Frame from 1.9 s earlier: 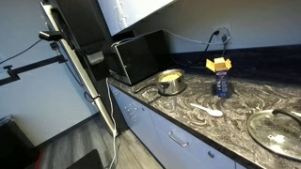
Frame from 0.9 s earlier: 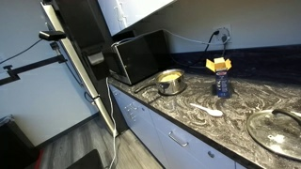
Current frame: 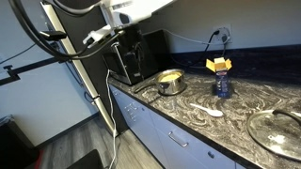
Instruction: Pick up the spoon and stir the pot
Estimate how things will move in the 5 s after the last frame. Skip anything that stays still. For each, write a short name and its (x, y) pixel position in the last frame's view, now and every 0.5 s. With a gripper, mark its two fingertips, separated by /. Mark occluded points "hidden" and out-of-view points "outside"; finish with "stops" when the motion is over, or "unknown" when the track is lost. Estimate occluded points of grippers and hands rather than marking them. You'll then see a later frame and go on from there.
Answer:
gripper: (142, 80)/(144, 68) (143, 81)/(149, 68) (159, 89)/(169, 76) (178, 93)/(191, 81) (181, 98)/(194, 86) (185, 104)/(199, 93) (186, 104)/(199, 93) (187, 106)/(201, 95) (187, 107)/(201, 97) (188, 108)/(201, 98) (193, 108)/(200, 103)

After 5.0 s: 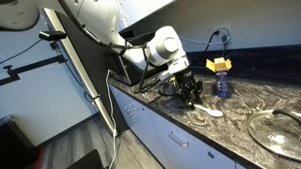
white plastic spoon: (208, 111) (209, 110) (206, 97) (174, 79) (145, 67) (150, 61) (154, 56) (168, 63) (172, 74) (170, 75) (167, 75)
gripper: (193, 108)/(200, 103) (197, 105)/(198, 104) (191, 88)/(193, 87) (161, 69)/(163, 68) (138, 56)/(139, 55) (130, 52)/(131, 51) (147, 47)/(148, 46) (161, 55)/(162, 54) (167, 67)/(168, 66) (168, 72)/(170, 72) (165, 73)/(167, 73)

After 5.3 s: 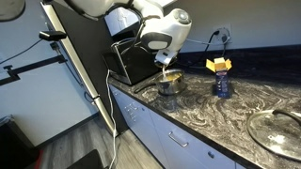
white plastic spoon: (164, 73) (164, 74) (167, 75) (172, 75) (175, 74) (177, 74) (176, 75) (171, 76) (166, 77) (168, 76) (170, 76)
gripper: (163, 68)/(164, 68) (161, 67)/(163, 67) (164, 69)/(166, 68) (168, 68)/(169, 67) (171, 67)/(173, 66) (175, 68)/(176, 68) (175, 71)/(177, 70) (170, 71)/(172, 70) (164, 72)/(166, 71) (161, 70)/(163, 69) (166, 71)/(167, 70)

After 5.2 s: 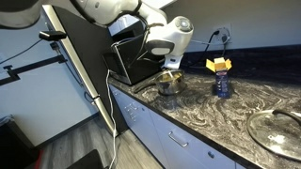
white plastic spoon: (171, 76) (170, 72) (161, 60) (171, 58) (185, 67) (190, 81) (188, 95) (195, 102) (203, 106) (205, 107) (205, 107)
gripper: (168, 70)/(169, 70) (164, 63)/(166, 62) (156, 50)/(157, 50) (162, 48)/(163, 47) (177, 53)/(179, 52) (188, 76)/(190, 75) (182, 86)/(184, 85) (187, 92)/(189, 91) (196, 96)/(198, 95) (192, 96)/(202, 92) (183, 81)/(200, 71)

